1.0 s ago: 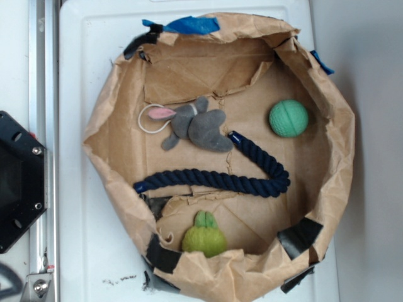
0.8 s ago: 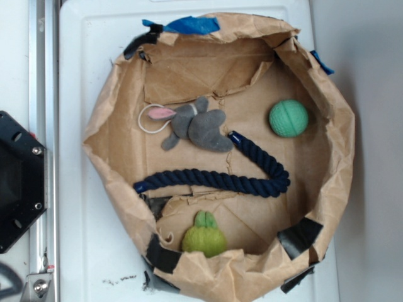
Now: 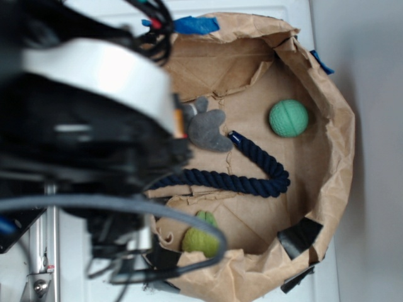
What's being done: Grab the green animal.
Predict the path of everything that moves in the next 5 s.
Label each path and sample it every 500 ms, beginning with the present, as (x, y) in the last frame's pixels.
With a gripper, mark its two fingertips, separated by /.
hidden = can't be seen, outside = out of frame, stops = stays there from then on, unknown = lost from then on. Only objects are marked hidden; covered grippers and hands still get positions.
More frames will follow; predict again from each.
green plush animal: (205, 238) (205, 238) (205, 238) (205, 238) (205, 238) (205, 238) (204, 238) (204, 238) (203, 238) (202, 248) (201, 250)
robot's right gripper: (133, 151)/(130, 244) (174, 180)/(143, 262) (187, 172)/(148, 237) (191, 168)/(153, 232) (240, 178)/(199, 227) (226, 201)/(174, 235) (230, 207)/(177, 239) (255, 202)/(197, 229) (248, 211)/(188, 224) (232, 245)/(172, 245) (227, 269)/(170, 267)

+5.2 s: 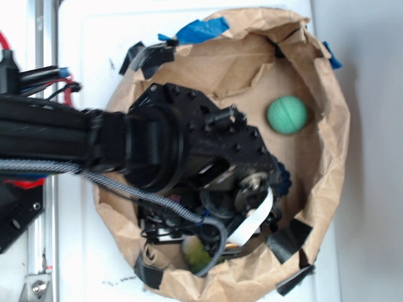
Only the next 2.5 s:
green plush animal: (200, 250) (210, 254) (210, 254) (207, 225) (208, 181) (209, 137)
robot's right gripper: (225, 276)/(170, 275) (224, 282)/(183, 282) (216, 273)/(184, 275) (213, 199)/(197, 208) (207, 164)/(196, 178) (197, 141)/(191, 160)

